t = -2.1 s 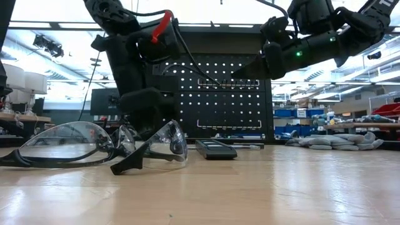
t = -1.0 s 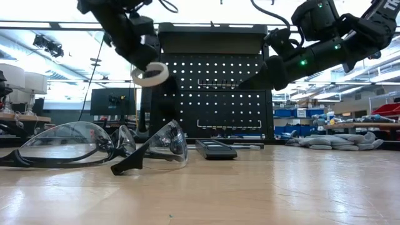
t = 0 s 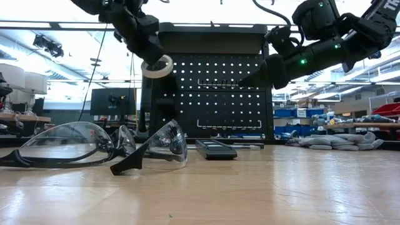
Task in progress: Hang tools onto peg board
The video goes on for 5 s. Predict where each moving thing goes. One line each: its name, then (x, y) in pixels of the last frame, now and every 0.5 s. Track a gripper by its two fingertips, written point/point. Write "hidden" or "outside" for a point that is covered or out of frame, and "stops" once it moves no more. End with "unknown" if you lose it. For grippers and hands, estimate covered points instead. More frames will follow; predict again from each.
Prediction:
white tape roll: (157, 66) (148, 87) (147, 94) (151, 97) (159, 97) (161, 102) (163, 107) (164, 110) stops
robot's left gripper: (151, 59)/(152, 60) (141, 79)/(142, 80) (139, 88)/(140, 88) (143, 92)/(144, 93) (151, 92)/(152, 93) (156, 99)/(157, 100) (150, 101)/(156, 104) (150, 97)/(157, 103) (174, 100)/(177, 102) (163, 100)/(158, 94) (144, 109)/(125, 112)
robot's right gripper: (239, 85)/(239, 85) (239, 86)/(239, 86) (239, 85)/(239, 85) (237, 81)/(237, 81) (237, 80)/(237, 80) (236, 78)/(237, 78) (236, 79)/(236, 78) (236, 79)/(237, 79) (237, 84)/(237, 84) (241, 97)/(241, 96) (239, 93)/(239, 92)

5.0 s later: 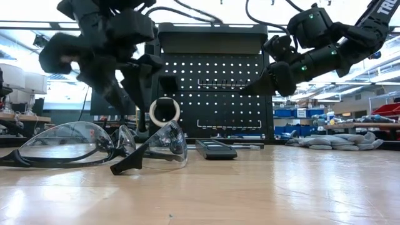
black-framed safety glasses: (69, 146) (99, 121) (129, 96) (159, 72) (180, 20) (179, 3) (183, 11) (186, 21) (185, 26) hidden hidden
robot's left gripper: (144, 109)/(125, 112) (144, 129)/(122, 132) (130, 144)/(126, 145) (158, 88)/(158, 88) (181, 27)/(181, 27) outside (178, 14)/(178, 14) (175, 29)/(175, 30) (170, 25)/(173, 27) (182, 4)/(183, 6) (191, 27)/(189, 27)
robot's right gripper: (239, 93)/(239, 92) (239, 92)/(239, 92) (239, 93)/(239, 92) (239, 92)/(239, 92) (238, 92)/(239, 91) (237, 89)/(238, 88) (237, 87)/(237, 87) (237, 88)/(237, 88) (238, 91)/(239, 91) (238, 91)/(239, 91) (243, 102)/(243, 101)

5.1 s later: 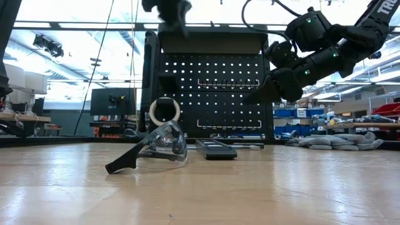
clear safety glasses with black temples: (151, 149) (151, 149) (151, 149) (151, 149) (151, 149) (153, 149) (165, 135) (185, 102) (200, 67) (205, 41) (206, 37)
robot's left gripper: (186, 39)/(185, 40) (178, 103)/(176, 103) (165, 124)/(162, 124) (157, 122)/(151, 122) (170, 129)/(156, 132) (174, 136)/(165, 140) (177, 149)/(173, 153) (188, 100)/(189, 100) (184, 65)/(184, 66) (183, 46)/(184, 46) (183, 44)/(184, 45)
robot's right gripper: (243, 103)/(243, 102) (241, 97)/(237, 97) (239, 108)/(234, 107) (237, 112)/(232, 111) (235, 108)/(229, 106) (235, 107)/(229, 106) (235, 107)/(229, 107) (227, 83)/(222, 83) (222, 64)/(222, 71) (214, 50)/(216, 56) (212, 43)/(214, 49)

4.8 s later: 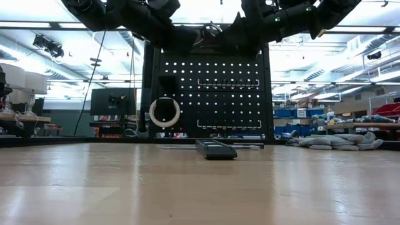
clear safety glasses with black temples: (206, 38) (206, 37) (206, 36) (206, 35) (208, 33) (221, 25) (234, 17) (244, 12) (245, 19) (241, 22) (239, 23)
robot's left gripper: (183, 46)/(184, 46) (184, 43)/(185, 43) (184, 41)/(191, 44) (177, 28)/(186, 32) (167, 24)/(177, 28) (180, 52)/(189, 51) (180, 58)/(188, 58) stops
robot's right gripper: (211, 42)/(214, 48) (213, 47)/(215, 49) (214, 48)/(216, 50) (215, 49)/(216, 50) (224, 36)/(225, 36) outside outside (246, 15)/(248, 15) (244, 16)/(248, 16) (246, 15)/(253, 15) (250, 9)/(256, 8)

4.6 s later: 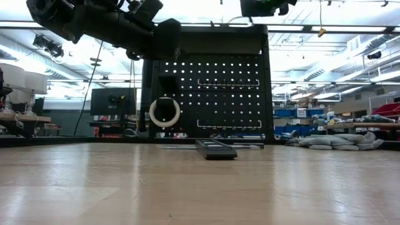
flat black handheld tool: (216, 149) (216, 149) (216, 149) (216, 149) (216, 149) (216, 149) (216, 149) (217, 149) (226, 149) (231, 148) (225, 148)
thin metal tool: (195, 148) (195, 148) (195, 148) (195, 148) (195, 148) (195, 148) (195, 148) (198, 148) (209, 148) stops
robot's left gripper: (180, 56)/(188, 56) (180, 56)/(189, 56) (178, 57)/(186, 57) (176, 78)/(182, 77) (174, 99)/(176, 95) (183, 90)/(180, 89) (204, 121)/(209, 117) (198, 137)/(218, 127) (190, 145)/(210, 140) (225, 111)/(237, 107) (222, 137)/(233, 135)
robot's right gripper: (247, 15)/(253, 15) (249, 4)/(255, 4) outside (208, 30)/(209, 30) (232, 77)/(228, 79) (251, 112)/(248, 114) (264, 120)/(264, 119) (253, 93)/(254, 91) (250, 88)/(251, 87) stops

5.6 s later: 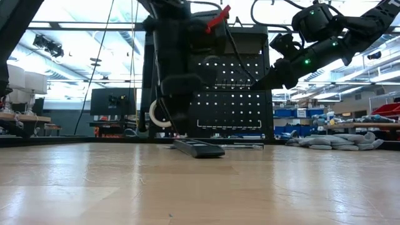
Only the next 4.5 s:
flat black handheld tool: (199, 149) (199, 149) (199, 149) (199, 149) (204, 149) (209, 148) (205, 148) (194, 148) stops
robot's left gripper: (179, 132)/(182, 135) (180, 114)/(173, 117) (197, 111)/(178, 118) (203, 125)/(174, 133) (214, 134)/(183, 145) (217, 138)/(184, 148) (202, 142)/(180, 148) (192, 133)/(173, 137) (206, 124)/(190, 130) (194, 129)/(180, 133)

